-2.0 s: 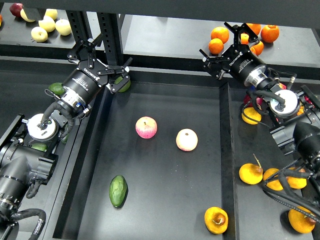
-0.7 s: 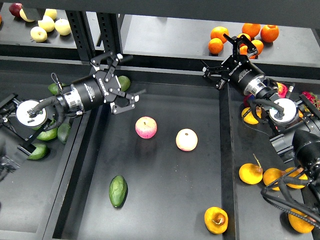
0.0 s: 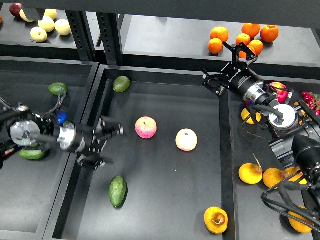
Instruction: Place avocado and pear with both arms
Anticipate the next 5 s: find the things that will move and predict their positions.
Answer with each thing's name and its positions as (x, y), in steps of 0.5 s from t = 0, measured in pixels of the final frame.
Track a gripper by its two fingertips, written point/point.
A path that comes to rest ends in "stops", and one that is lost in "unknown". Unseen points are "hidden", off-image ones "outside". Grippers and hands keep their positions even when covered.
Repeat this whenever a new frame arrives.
green avocado: (118, 191) (118, 191) (118, 191) (118, 191) (118, 191) (118, 191) (116, 193) (106, 169) (58, 148) (23, 141) (7, 149)
left gripper: (125, 131)/(113, 163) (123, 160)/(103, 182) (119, 171)/(98, 189) (125, 178)/(103, 195) (127, 183)/(105, 200) (127, 185)/(106, 201) (123, 184)/(108, 195) (113, 159)/(97, 171) (64, 137)/(48, 151) (29, 130)/(13, 146) outside
right gripper: (201, 67)/(223, 43) (201, 69)/(223, 45) (201, 70)/(223, 46) (200, 71)/(223, 47) (200, 72)/(223, 47) (200, 72)/(223, 48) (200, 73)/(223, 49) (200, 75)/(222, 50) (200, 76)/(222, 52) stops

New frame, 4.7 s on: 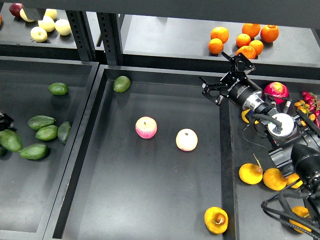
green avocado: (10, 140) (5, 157) (0, 173) (0, 180) (0, 185) (0, 187) (2, 183) stops
left gripper: (15, 130)/(0, 145) outside outside outside outside outside outside (8, 73)/(1, 95) (35, 43)/(36, 70) (63, 12)/(75, 41) (79, 12)/(100, 34)

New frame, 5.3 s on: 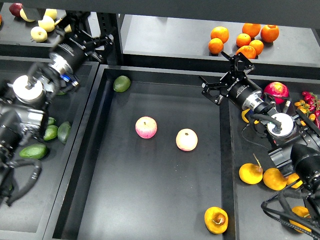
left gripper: (89, 13)/(114, 30) (86, 26)/(114, 42) (84, 40)/(115, 54) (86, 48)/(116, 62) (86, 49)/(117, 63) (93, 54)/(121, 70) (96, 53)/(124, 71) stops
right gripper: (199, 76)/(222, 52) (201, 73)/(224, 49) (202, 70)/(226, 46) (202, 70)/(226, 46) (202, 69)/(226, 45) (184, 89)/(188, 54) (225, 97)/(223, 62) (230, 143)/(214, 112) (244, 192)/(223, 169) (243, 211)/(220, 188) (242, 224)/(219, 201)

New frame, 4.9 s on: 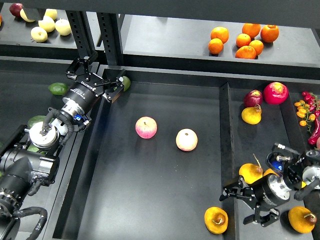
yellow pear: (216, 220) (216, 220) (216, 220) (216, 220) (216, 220) (216, 219) (214, 211) (208, 191) (222, 162) (248, 170) (263, 192)
right gripper: (243, 223)/(220, 200) (239, 230)/(215, 207) (238, 233)/(214, 211) (232, 231)/(211, 211) (228, 230)/(212, 216) (224, 227)/(213, 217) (220, 218)/(211, 210) (212, 199)/(205, 190) (226, 170)/(221, 159) (251, 177)/(247, 166) (266, 198)/(261, 187)

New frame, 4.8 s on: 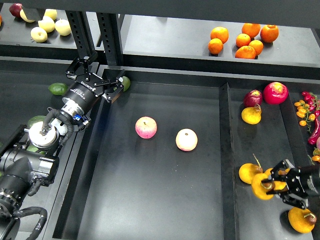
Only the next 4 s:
yellow pear: (263, 187) (263, 200) (264, 214) stops
left gripper: (97, 52)/(125, 70) (96, 53)/(124, 71) (95, 53)/(123, 71) (95, 53)/(123, 71) (94, 56)/(122, 73) (91, 62)/(119, 78) stops
right gripper: (266, 193)/(261, 181) (266, 207)/(260, 195) (266, 221)/(259, 208) (269, 220)/(260, 202) (274, 192)/(269, 161) (261, 140)/(274, 108) (231, 110)/(251, 83) (204, 103)/(227, 79) (194, 100)/(217, 78)

